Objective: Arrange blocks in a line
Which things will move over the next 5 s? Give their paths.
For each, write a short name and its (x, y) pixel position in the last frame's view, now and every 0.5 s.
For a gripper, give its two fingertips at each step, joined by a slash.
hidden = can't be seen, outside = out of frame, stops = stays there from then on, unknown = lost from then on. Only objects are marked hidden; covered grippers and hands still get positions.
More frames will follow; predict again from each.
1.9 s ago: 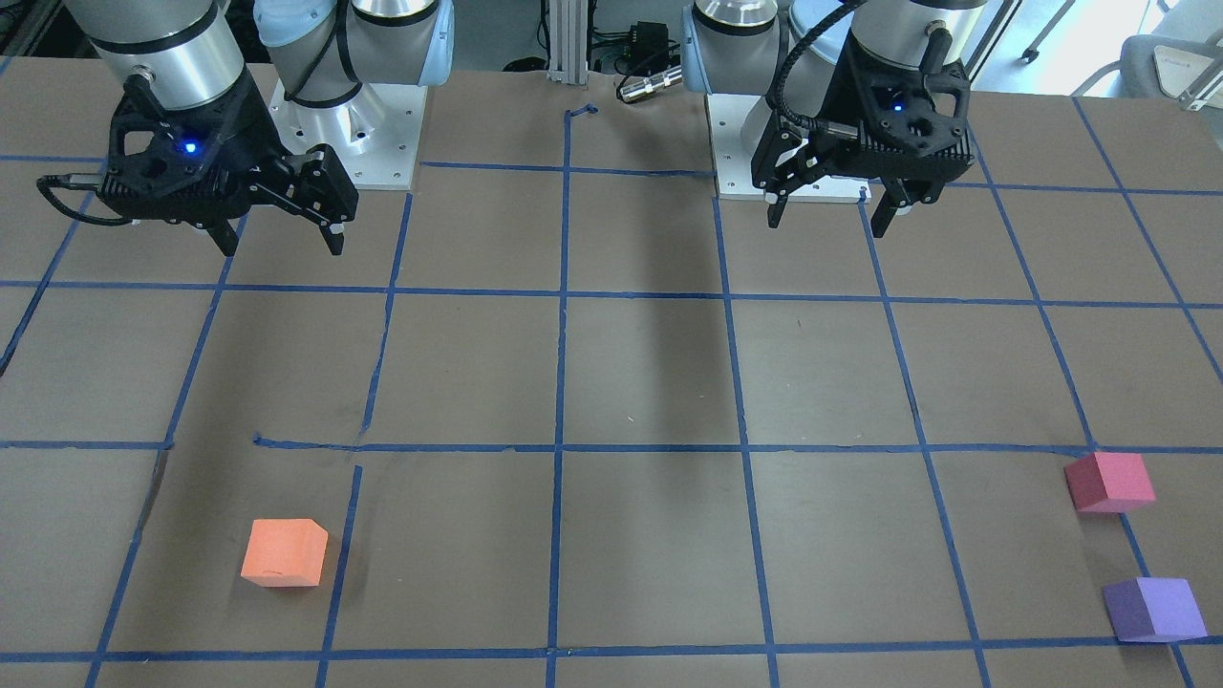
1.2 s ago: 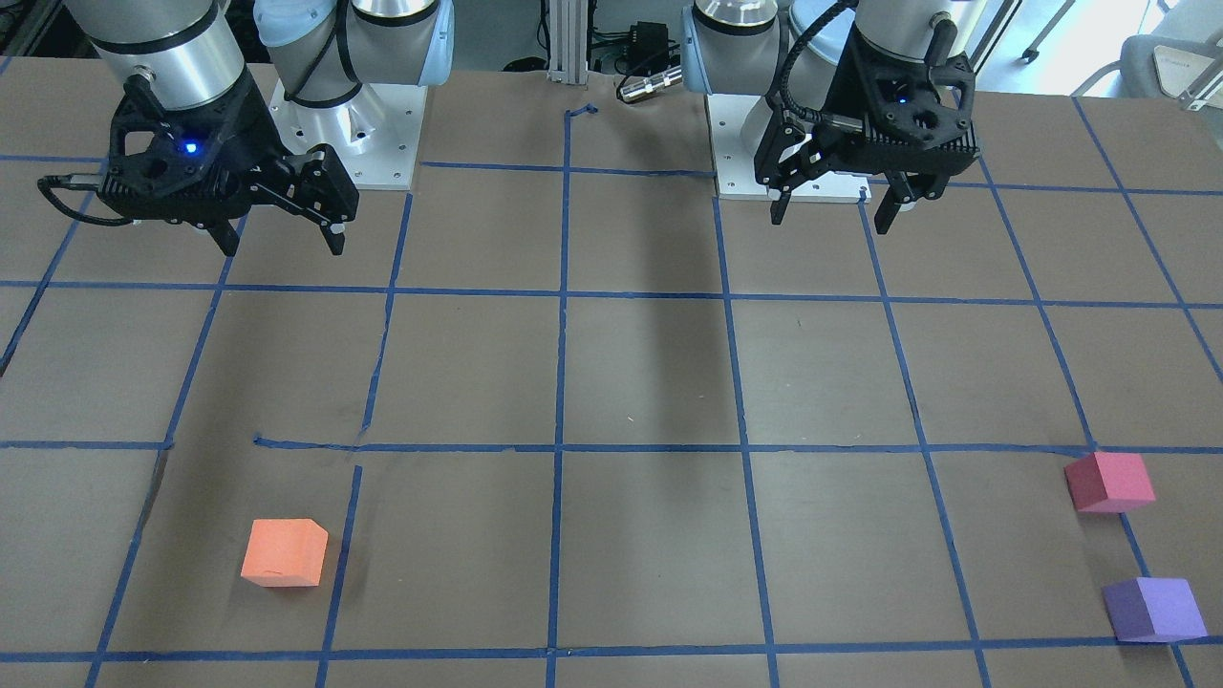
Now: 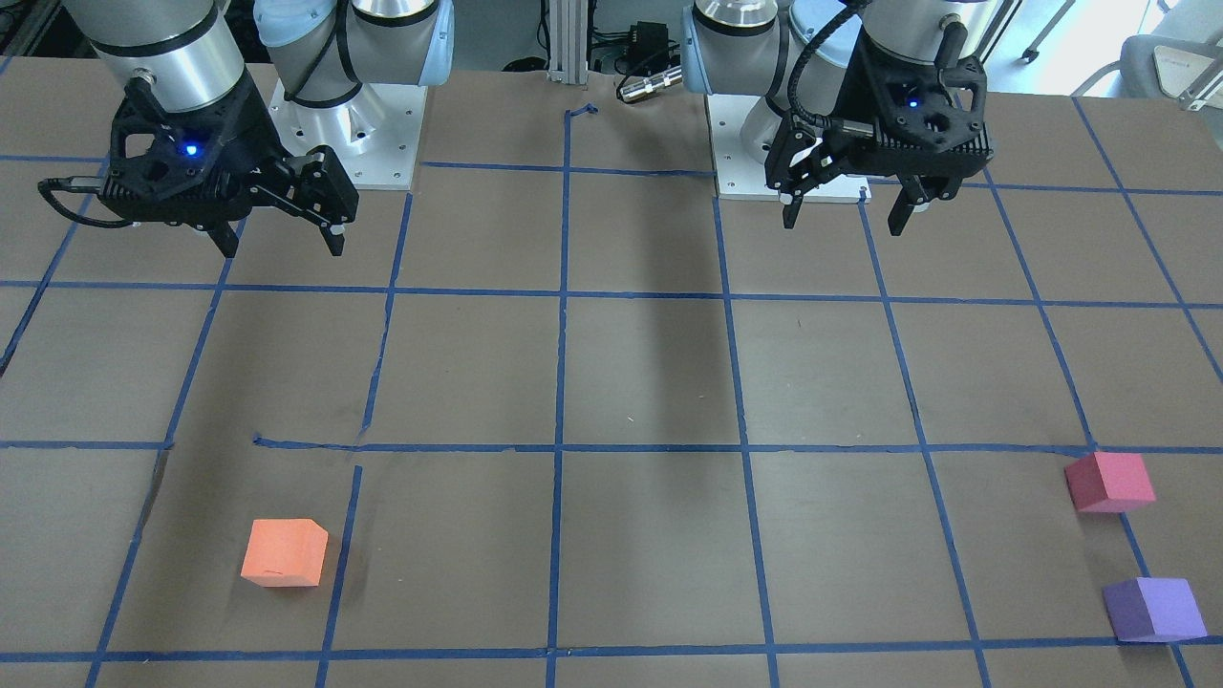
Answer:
orange block: (285, 552) (285, 552) (285, 552) (285, 552) (285, 552) (285, 552) (296, 551) (352, 546) (416, 542) (504, 538) (591, 534)
robot's left gripper: (884, 232)/(791, 227) (900, 239)/(810, 247) (899, 246)/(810, 257) (910, 244)/(818, 254) (897, 241)/(804, 246) (880, 231)/(788, 232) stops
robot's right gripper: (349, 254)/(254, 255) (345, 258)/(251, 258) (332, 313)/(238, 310) (322, 431)/(227, 433) (312, 541)/(222, 548) (321, 581)/(237, 587) (323, 582)/(254, 585) (329, 578)/(276, 579) (464, 568)/(411, 567) (596, 565)/(551, 567) (643, 555)/(587, 558)

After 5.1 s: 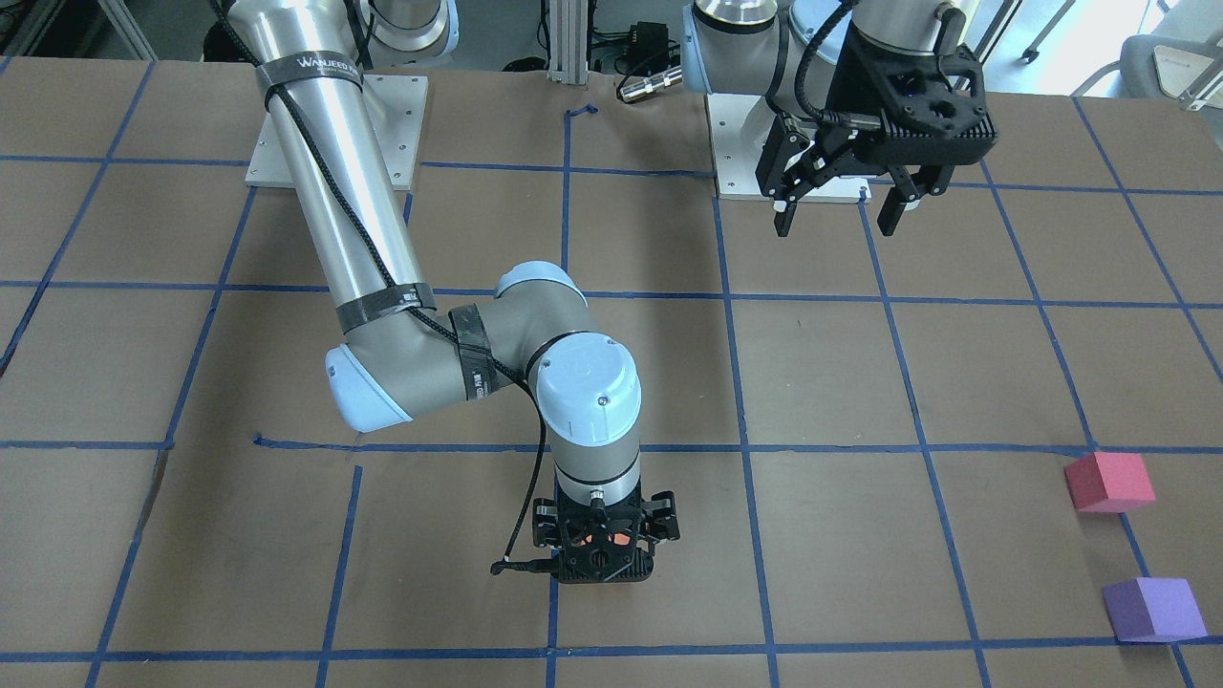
orange block: (610, 533) (610, 533) (610, 533) (610, 533) (610, 533) (610, 533) (610, 533) (610, 533) (696, 531) (853, 526) (1000, 520)
robot's left gripper: (877, 231)/(786, 233) (864, 284)/(777, 285) (830, 398)/(748, 401) (727, 482)/(645, 485) (661, 535)/(581, 537) (659, 544)/(584, 548) (653, 542)/(581, 545) (646, 541)/(587, 543) (666, 546)/(621, 550) (827, 552)/(782, 564) (1040, 512)/(992, 518)
robot's right gripper: (650, 552)/(579, 555) (609, 507)/(523, 508) (453, 411)/(354, 409) (369, 339)/(268, 334) (321, 309)/(219, 299) (341, 262)/(243, 255) (359, 257)/(264, 253) stops

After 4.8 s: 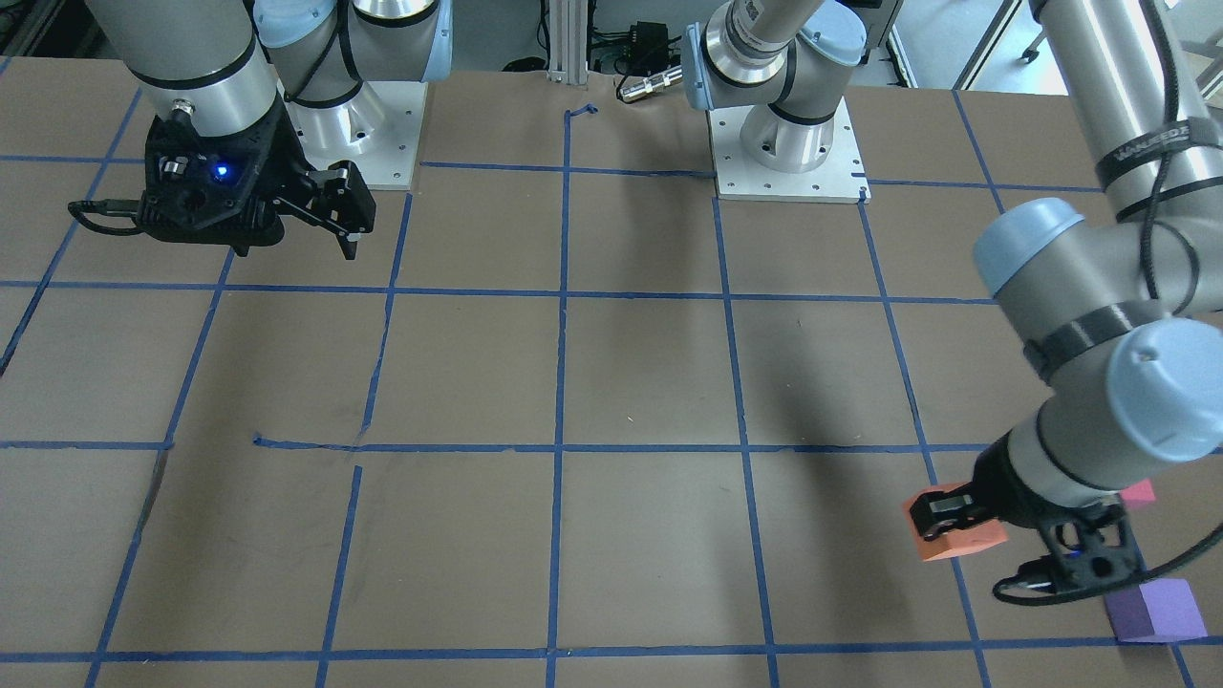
orange block: (955, 524) (1085, 513) (1171, 514) (1173, 532) (1163, 533) (1153, 535) (1139, 538) stops
robot's left gripper: (967, 523)/(921, 533) (1152, 504)/(1105, 507) (1197, 516)/(1150, 517) (1200, 538)/(1155, 538) (1192, 539)/(1148, 541) (1176, 542)/(1133, 542) (1160, 545)/(1119, 545) (1144, 550)/(1104, 551) stops

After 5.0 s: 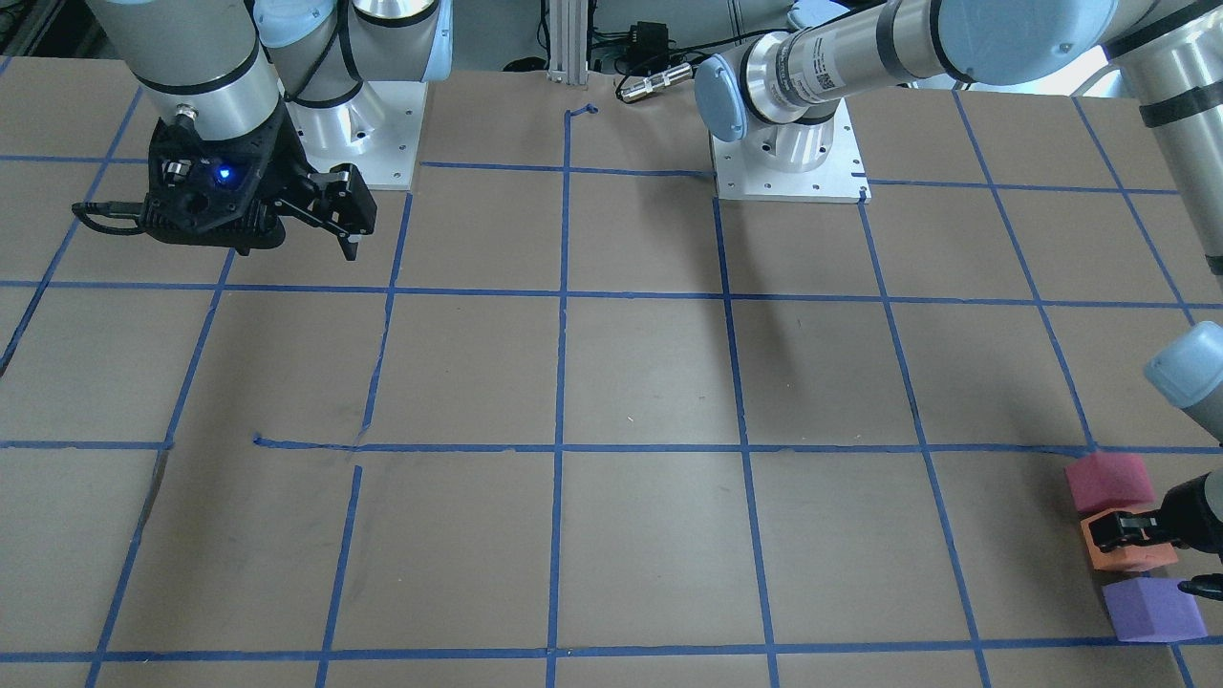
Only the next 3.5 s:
robot's left gripper: (1145, 549)/(1104, 549) (1164, 546)/(1096, 544) (1214, 527)/(1138, 525) outside/(1166, 353) (1183, 190)/(1102, 195) (1076, 201)/(989, 208) (923, 217)/(835, 226) (870, 246)/(780, 251)
robot's right gripper: (361, 257)/(267, 253) (361, 257)/(267, 252) (361, 257)/(267, 252) (361, 257)/(267, 252) (361, 257)/(267, 253) (353, 263)/(257, 259) (337, 263)/(240, 257) (338, 260)/(242, 254)

